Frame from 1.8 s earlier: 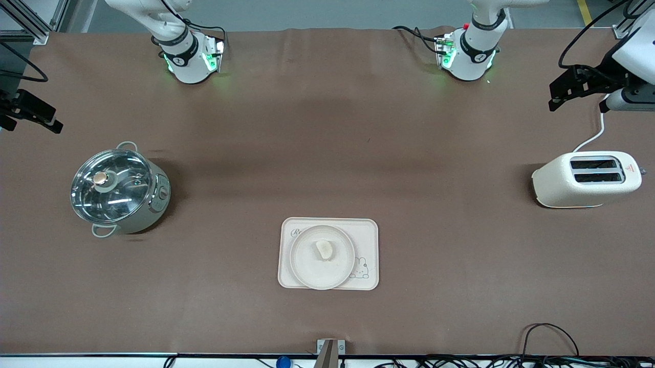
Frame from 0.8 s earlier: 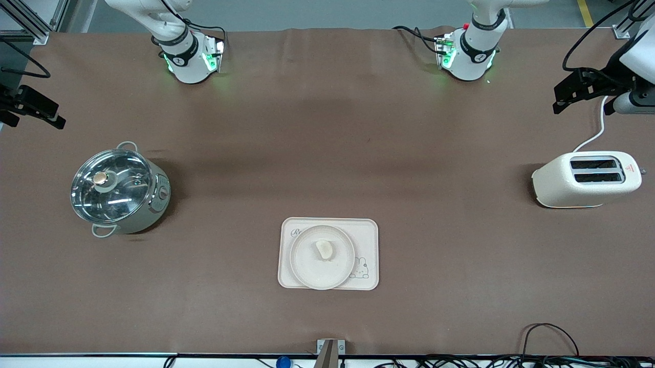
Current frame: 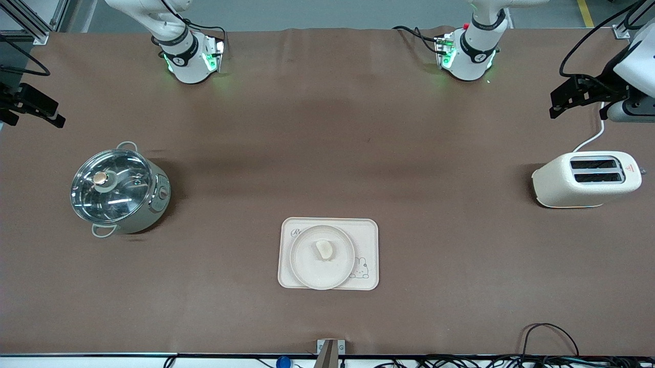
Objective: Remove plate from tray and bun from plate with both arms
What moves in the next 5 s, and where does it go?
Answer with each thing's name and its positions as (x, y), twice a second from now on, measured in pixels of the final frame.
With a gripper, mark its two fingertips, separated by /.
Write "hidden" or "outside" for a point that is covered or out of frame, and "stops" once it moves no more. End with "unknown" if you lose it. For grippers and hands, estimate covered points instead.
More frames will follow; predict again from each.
round cream plate: (322, 257) (322, 257) (322, 257) (322, 257) (322, 257) (322, 257) (322, 257) (323, 257) (326, 263) (327, 264) (334, 204)
small white bun: (323, 249) (323, 249) (323, 249) (323, 249) (323, 249) (323, 249) (323, 249) (324, 250) (329, 261) (331, 268) (338, 206)
robot's left gripper: (553, 115)/(600, 116) (554, 115)/(600, 116) (554, 116)/(600, 117) (550, 122)/(596, 123) (550, 124)/(594, 125) (549, 127)/(593, 128) stops
robot's right gripper: (18, 122)/(62, 124) (18, 122)/(62, 124) (120, 162)/(153, 163) (228, 216)/(252, 220) (273, 237)/(296, 244) (284, 253)/(297, 258) (287, 254)/(297, 258) (289, 258)/(294, 260) (295, 259)/(296, 259) (295, 258)/(296, 259) (302, 203)/(303, 203)

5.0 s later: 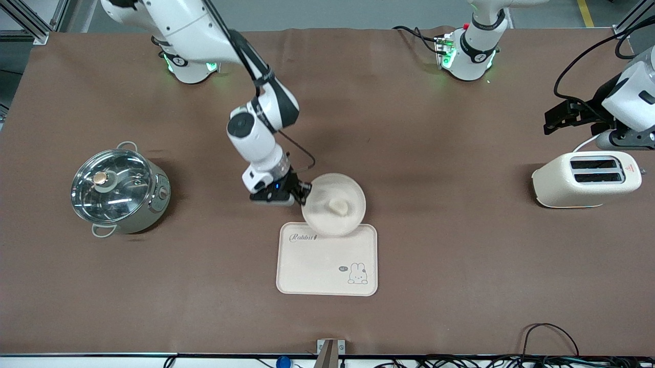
round cream plate: (334, 204) (332, 192) (331, 184) stops
small white bun: (338, 206) (335, 194) (335, 186) (337, 189) (337, 189) hidden hidden hidden hidden hidden (446, 230)
robot's left gripper: (547, 131)/(591, 131) (529, 138)/(571, 136) (479, 156)/(518, 153) (417, 166)/(452, 160) (372, 180)/(399, 168) (338, 185)/(361, 171) (327, 192)/(346, 179) (330, 196)/(344, 185) (333, 196)/(336, 193) (382, 225)/(385, 221) (450, 236)/(457, 230)
robot's right gripper: (302, 204)/(303, 204) (299, 176)/(300, 176) (301, 181)/(304, 181) (301, 185)/(309, 185) (272, 195)/(295, 199) (179, 191)/(212, 194) (66, 158)/(108, 159) (29, 147)/(75, 151) (12, 141)/(55, 146) (16, 142)/(60, 147) (21, 146)/(64, 149)

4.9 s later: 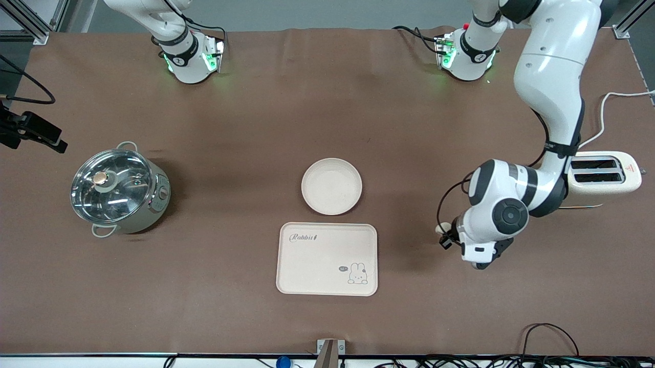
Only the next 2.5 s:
small white bun: (445, 230) (451, 230) (457, 229) (464, 229) stops
robot's left gripper: (445, 237)/(451, 231) (461, 237)/(476, 226) (469, 243)/(492, 226) (520, 205)/(556, 193) (561, 145)/(607, 141) (566, 108)/(614, 106)

